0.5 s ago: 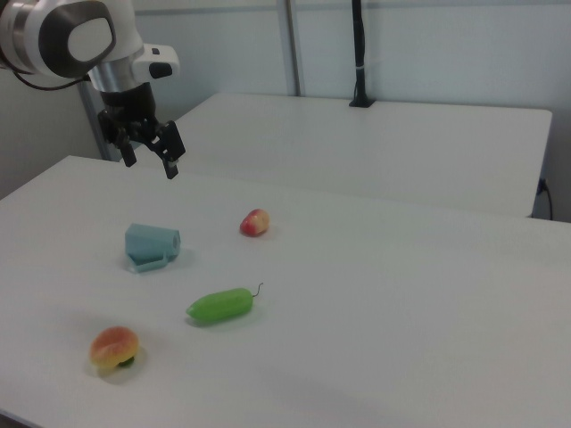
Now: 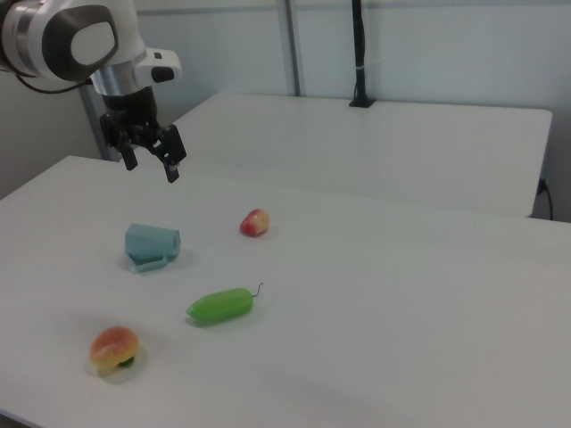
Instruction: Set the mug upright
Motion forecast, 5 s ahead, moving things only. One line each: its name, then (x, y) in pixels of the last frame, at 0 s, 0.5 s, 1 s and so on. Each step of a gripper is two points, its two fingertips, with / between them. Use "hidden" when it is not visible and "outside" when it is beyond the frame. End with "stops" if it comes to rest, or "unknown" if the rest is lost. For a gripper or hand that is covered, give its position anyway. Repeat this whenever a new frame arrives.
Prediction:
teal mug: (152, 245) (152, 245) (152, 245) (152, 245) (152, 245) (152, 245) (152, 245) (152, 244) (150, 233) (148, 222) (146, 214)
gripper: (173, 180)/(135, 169) (174, 175)/(136, 165) (162, 169)/(124, 169) (133, 173)/(100, 180) (123, 185)/(96, 195) (125, 204)/(102, 216) (134, 225)/(113, 238) (153, 230)/(134, 242) (158, 229)/(151, 234) (160, 227)/(159, 228) (156, 200)/(154, 200)

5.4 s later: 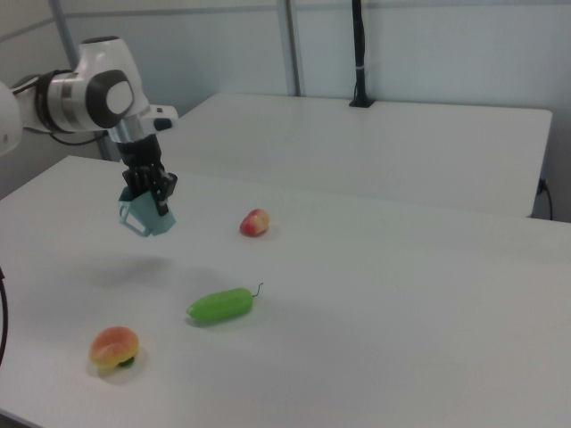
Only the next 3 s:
teal mug: (146, 213) (146, 244) (144, 251) stops
gripper: (164, 215)/(161, 214) (164, 246)/(161, 246) (163, 257)/(159, 257) (173, 253)/(146, 251) (177, 220)/(142, 215) (155, 188)/(123, 180) (142, 166)/(109, 156)

